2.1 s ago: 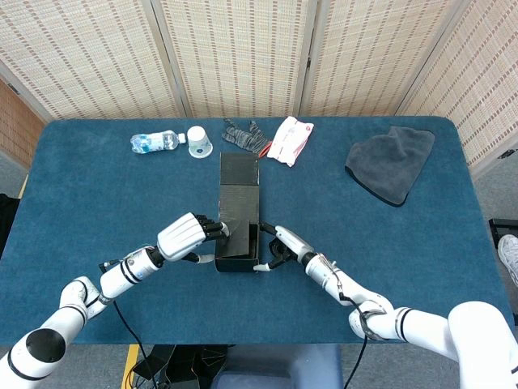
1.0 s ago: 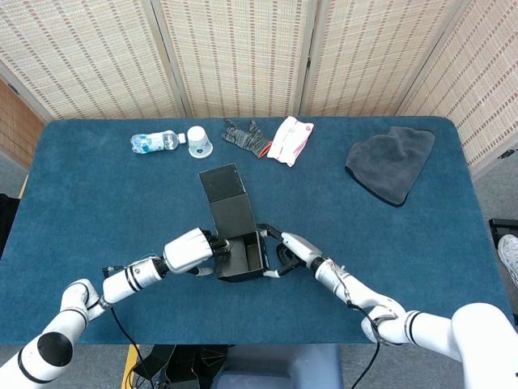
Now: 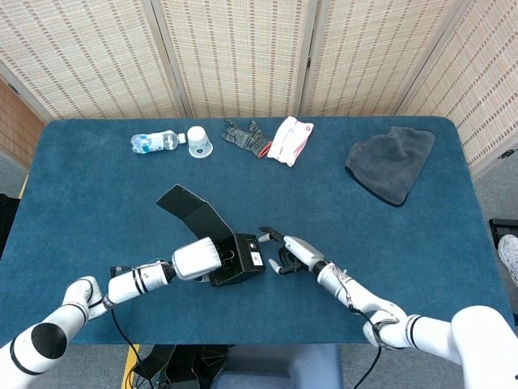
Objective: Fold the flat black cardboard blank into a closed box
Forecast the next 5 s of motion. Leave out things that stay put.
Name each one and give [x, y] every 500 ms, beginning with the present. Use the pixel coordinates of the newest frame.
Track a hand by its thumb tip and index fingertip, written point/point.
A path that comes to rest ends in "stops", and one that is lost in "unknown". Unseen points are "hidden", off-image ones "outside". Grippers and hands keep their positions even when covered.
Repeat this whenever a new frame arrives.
black cardboard box: [220, 241] [222, 233] [228, 230] [230, 229] [224, 232] [220, 232] [220, 232] [220, 232] [222, 229] [222, 225] [224, 221]
left robot hand: [210, 278]/[232, 255] [210, 276]/[232, 252] [216, 275]/[237, 254] [221, 276]/[240, 256] [224, 279]/[242, 260] [219, 276]/[237, 256] [222, 276]/[239, 257] [232, 278]/[248, 260] [236, 278]/[248, 259] [235, 276]/[248, 256] [226, 272]/[251, 249]
right robot hand: [270, 260]/[259, 240] [277, 246]/[265, 222] [284, 229]/[273, 207] [286, 228]/[275, 207] [287, 227]/[276, 207] [287, 226]/[276, 207] [287, 227]/[277, 207] [289, 228]/[279, 209] [290, 228]/[280, 210] stops

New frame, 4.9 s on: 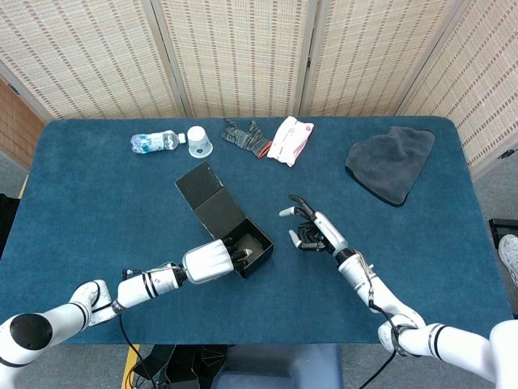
left robot hand: [228, 273]/[251, 252] [216, 267]/[248, 236] [202, 258]/[231, 224] [199, 260]/[222, 227] [211, 269]/[235, 237] [221, 273]/[244, 240] [228, 274]/[248, 243] [230, 275]/[245, 247] [225, 273]/[237, 248] [202, 265]/[212, 240] [172, 248]/[176, 221]
right robot hand: [290, 231]/[280, 214] [291, 228]/[282, 210] [297, 220]/[289, 198] [293, 234]/[285, 215] [285, 236]/[275, 224] [282, 233]/[272, 227] [278, 238]/[267, 236] [275, 240]/[263, 242] [279, 236]/[268, 238] [287, 235]/[281, 225] [288, 250]/[284, 229]

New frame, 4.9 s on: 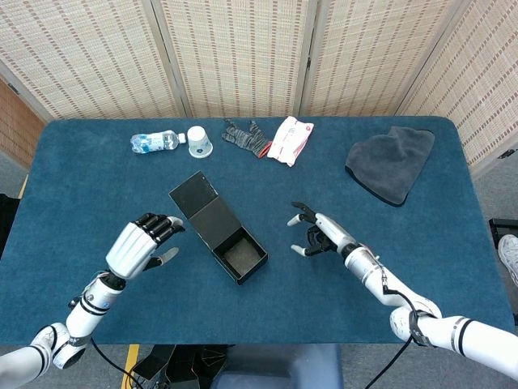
black cardboard box: [219, 229] [220, 228] [220, 227] [220, 226] [220, 226] [220, 226] [220, 226] [221, 226] [224, 227] [225, 225] [239, 234]
left robot hand: [177, 250]/[182, 223] [151, 243]/[152, 215] [134, 241]/[133, 213] [136, 261]/[135, 216] [161, 291]/[166, 235] [190, 285]/[196, 233] [200, 284]/[199, 233] [207, 284]/[202, 237] [211, 285]/[204, 239] [210, 287]/[205, 237] [217, 297]/[216, 244]
right robot hand: [292, 246]/[288, 224] [272, 266]/[267, 246] [258, 277]/[251, 258] [275, 267]/[267, 242] [300, 252]/[293, 224] [308, 251]/[300, 224] [316, 250]/[309, 223] [320, 250]/[313, 223] [319, 248]/[313, 222] [309, 242]/[302, 214] [271, 239]/[273, 200]

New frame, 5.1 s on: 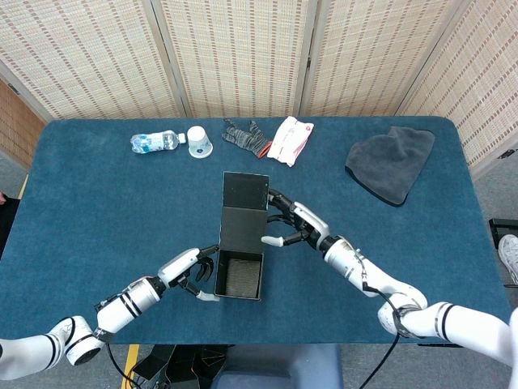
black cardboard box: [242, 236] [239, 237] [236, 257] [238, 251] [237, 251] [238, 250] [234, 248] [232, 245] [231, 243] stops
left robot hand: [219, 299]/[219, 246] [219, 289]/[218, 237] [219, 281]/[224, 233] [220, 272]/[223, 225] [218, 266]/[218, 221] [219, 266]/[217, 220] [215, 264]/[214, 215] [205, 263]/[203, 212] [192, 264]/[190, 212] [184, 265]/[182, 215] [180, 266]/[179, 215]
right robot hand: [262, 239]/[266, 197] [253, 252]/[259, 203] [253, 269]/[236, 213] [248, 270]/[230, 219] [243, 272]/[228, 225] [243, 269]/[230, 227] [244, 262]/[233, 227] [243, 256]/[235, 221] stops

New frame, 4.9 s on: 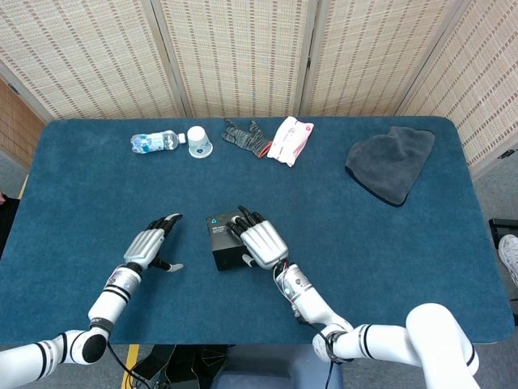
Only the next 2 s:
left robot hand: [183, 266]/[181, 215] [172, 267]/[172, 216] [166, 266]/[166, 215] [163, 263]/[163, 211] [151, 254]/[146, 199]
right robot hand: [244, 256]/[232, 220] [243, 252]/[234, 218] [241, 249]/[233, 216] [243, 247]/[236, 213] [267, 241]/[257, 192]

